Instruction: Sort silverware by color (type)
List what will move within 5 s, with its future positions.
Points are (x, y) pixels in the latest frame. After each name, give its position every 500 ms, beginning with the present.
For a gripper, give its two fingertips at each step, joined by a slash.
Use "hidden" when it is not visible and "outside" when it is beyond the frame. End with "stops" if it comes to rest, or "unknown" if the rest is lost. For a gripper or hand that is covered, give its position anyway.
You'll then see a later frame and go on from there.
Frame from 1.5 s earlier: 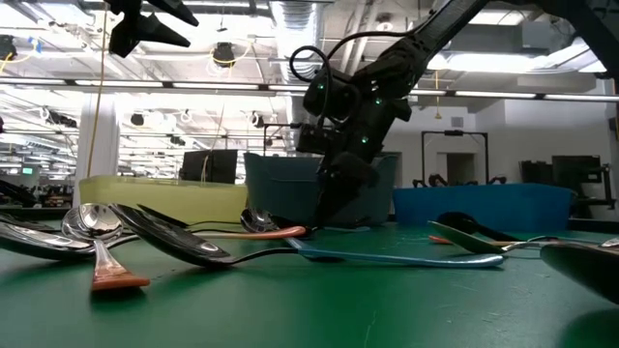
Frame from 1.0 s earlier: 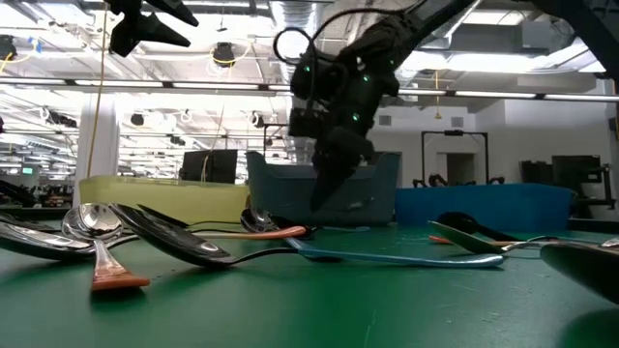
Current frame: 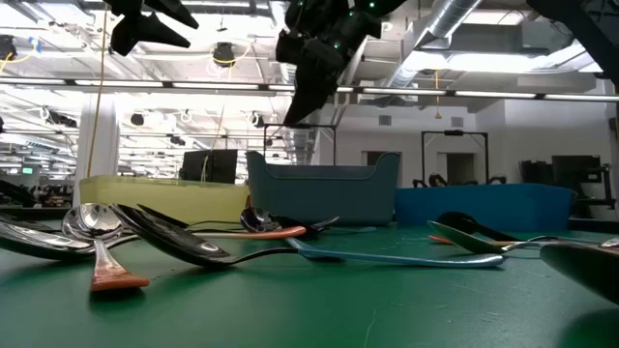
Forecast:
robot's right gripper: (286, 124)/(286, 124) (305, 121)/(303, 125) (297, 160)/(294, 169) (272, 197)/(273, 203) (291, 241)/(295, 238) (296, 240)/(297, 240) (300, 201)/(300, 201) (295, 158)/(295, 158) (288, 172)/(293, 175) (287, 210)/(291, 210) (293, 231)/(298, 230)

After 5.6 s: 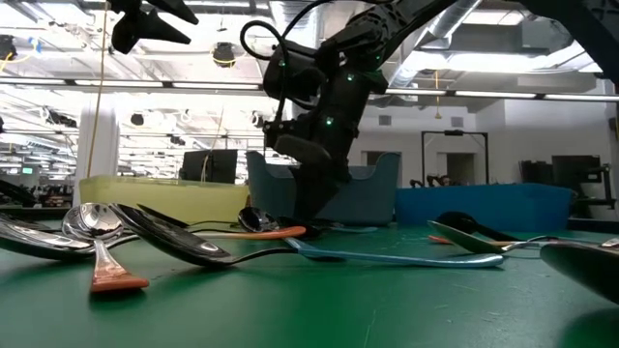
dark-handled metal spoon: (309, 226) (307, 225) (306, 193) (306, 114) (319, 119) (333, 147) (342, 174) hidden hidden hidden hidden
robot's left gripper: (191, 41)/(198, 25) (193, 37)/(200, 19) (197, 24)/(203, 6) (201, 14)/outside (199, 15)/outside (192, 21)/(202, 5) (191, 26)/(200, 11) (190, 27)/(199, 12) (189, 28)/(199, 12) (190, 29)/(200, 14) (189, 53)/(197, 38)
robot's right gripper: (297, 232)/(297, 232) (290, 227)/(291, 227) (286, 198)/(286, 199) (291, 97)/(292, 97) (309, 115)/(309, 115) (319, 153)/(320, 153) (328, 174)/(328, 174) (330, 201)/(330, 201) (330, 200)/(331, 199) (323, 179)/(325, 179) (314, 81)/(316, 84)

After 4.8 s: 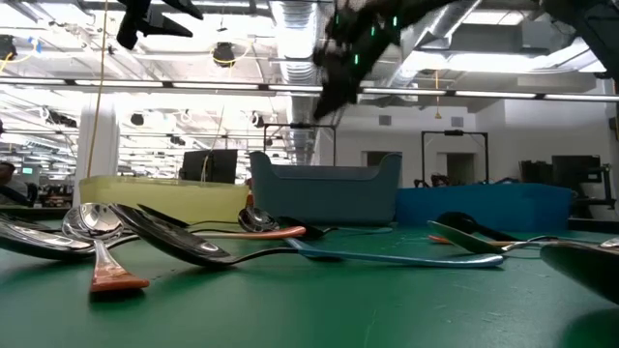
dark-handled metal spoon: hidden hidden hidden hidden hidden hidden hidden (39, 168) (76, 96) hidden hidden
robot's left gripper: (194, 35)/(203, 20) (181, 83)/(191, 71) (176, 101)/(177, 87) (102, 84)/(94, 55) outside/(7, 98) outside outside outside (95, 114)/(95, 114) outside outside
robot's right gripper: (313, 119)/(315, 121) (319, 57)/(322, 62) (330, 45)/(332, 51) outside outside outside outside outside outside outside outside

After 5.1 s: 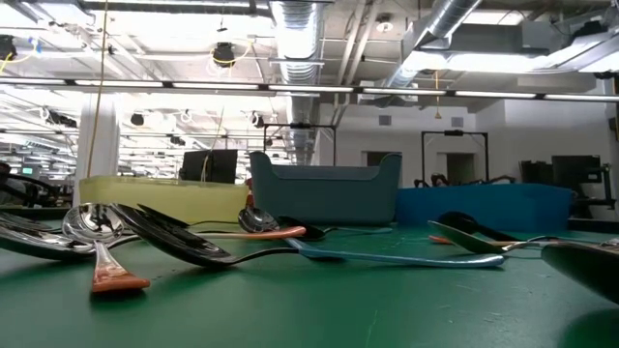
dark-handled metal spoon: hidden hidden hidden (198, 4) (218, 9) (243, 14) (255, 25) (273, 44) (313, 95) (326, 123) (325, 144)
robot's left gripper: outside outside outside outside outside outside outside (253, 36)/(255, 26) (246, 44)/(251, 33) (217, 40)/(222, 29) (209, 48)/(214, 38)
robot's right gripper: outside outside outside outside outside outside outside (256, 25)/(257, 26) (305, 95)/(306, 95) (311, 119)/(312, 119) (312, 149)/(313, 149)

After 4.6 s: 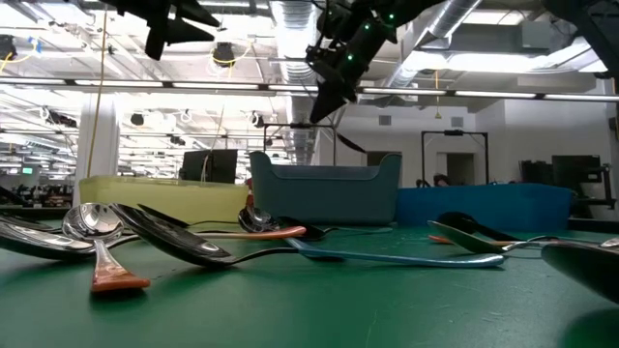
dark-handled metal spoon: (327, 128) (325, 148) (323, 169) (320, 186) hidden hidden hidden hidden hidden hidden hidden
robot's left gripper: (214, 38)/(219, 26) (208, 50)/(214, 40) (208, 50)/(214, 40) (205, 54)/(212, 44) (200, 66)/(207, 56) (215, 76)/(220, 64) (211, 109)/(215, 98) (230, 122)/(232, 113) (223, 145)/(227, 137) (219, 150)/(223, 143) (213, 162)/(218, 156)
robot's right gripper: (311, 122)/(312, 123) (310, 154)/(311, 154) (308, 171)/(308, 171) (309, 198)/(310, 198) (308, 195)/(314, 194) (289, 89)/(295, 94) (355, 0)/(360, 10) outside outside outside/(453, 6) (444, 6)/(445, 23)

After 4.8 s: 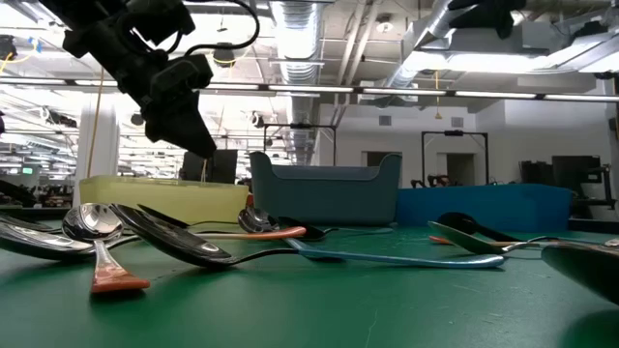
dark-handled metal spoon: (205, 221) (205, 221) (205, 221) (205, 221) (205, 221) (206, 221) (209, 218) (215, 208) (220, 176) (216, 58) hidden
robot's left gripper: (211, 156)/(216, 151) (204, 170)/(210, 164) (179, 185)/(184, 183) (176, 185)/(173, 185) (176, 184)/(164, 189) (164, 212)/(148, 224) (160, 228)/(159, 229) (164, 222)/(164, 222) (180, 192)/(180, 192) (208, 59)/(208, 59) outside
robot's right gripper: (445, 7)/(447, 25) (444, 6)/(446, 23) (444, 9)/(446, 26) (440, 18)/(442, 34) (434, 31)/(437, 46) (435, 31)/(438, 46) (434, 29)/(437, 45) (433, 28)/(437, 45) (433, 28)/(437, 46) (414, 18)/(418, 39) outside/(340, 1)

